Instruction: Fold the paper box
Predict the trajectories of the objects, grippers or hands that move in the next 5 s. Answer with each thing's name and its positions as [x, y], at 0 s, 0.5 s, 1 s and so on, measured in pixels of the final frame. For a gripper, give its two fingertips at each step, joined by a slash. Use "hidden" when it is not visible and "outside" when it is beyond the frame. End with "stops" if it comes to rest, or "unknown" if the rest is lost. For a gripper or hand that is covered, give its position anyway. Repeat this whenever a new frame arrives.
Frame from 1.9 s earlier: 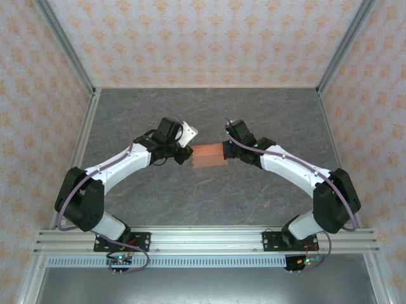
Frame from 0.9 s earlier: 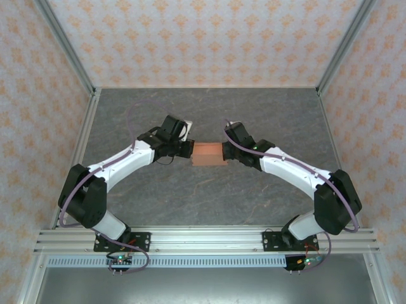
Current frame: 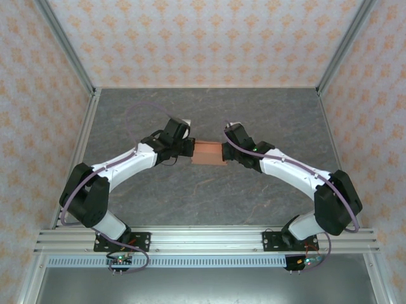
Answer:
robot's left gripper: [191, 146]/[191, 146] [192, 146]/[192, 146] [189, 148]/[191, 148] [183, 152]/[192, 153] [178, 144]/[191, 142] [188, 146]/[196, 143] [191, 148]/[196, 146] stops
robot's right gripper: [229, 147]/[229, 147] [229, 149]/[229, 149] [229, 150]/[229, 150] [231, 150]/[231, 150] [231, 151]/[231, 151] [231, 151]/[231, 151] [231, 152]/[231, 152] [230, 155]/[235, 154] [228, 147]/[239, 146] [228, 148]/[236, 149] [226, 144]/[229, 145]

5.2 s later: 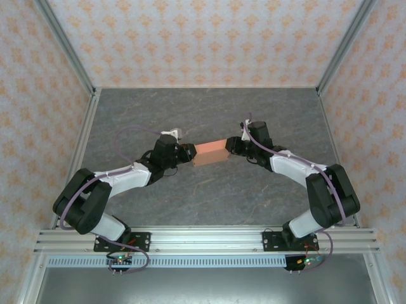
orange paper box: [211, 153] [212, 155] [213, 157] [213, 158] [213, 158] [211, 154] [209, 144] stops
robot's left gripper: [191, 150]/[195, 149] [192, 151]/[197, 150] [192, 154]/[198, 154] [189, 170]/[195, 170] [185, 157]/[195, 156] [192, 155]/[200, 153] [184, 141]/[196, 138] [134, 136]/[158, 132] [109, 151]/[134, 147] [124, 148]/[147, 147] [123, 140]/[145, 139]
robot's right gripper: [226, 144]/[230, 145] [229, 149]/[236, 151] [227, 153]/[232, 154] [228, 172]/[232, 173] [228, 158]/[235, 161] [223, 151]/[229, 153] [224, 134]/[232, 136] [271, 125]/[295, 130] [283, 148]/[307, 154] [275, 144]/[298, 148] [278, 137]/[299, 143]

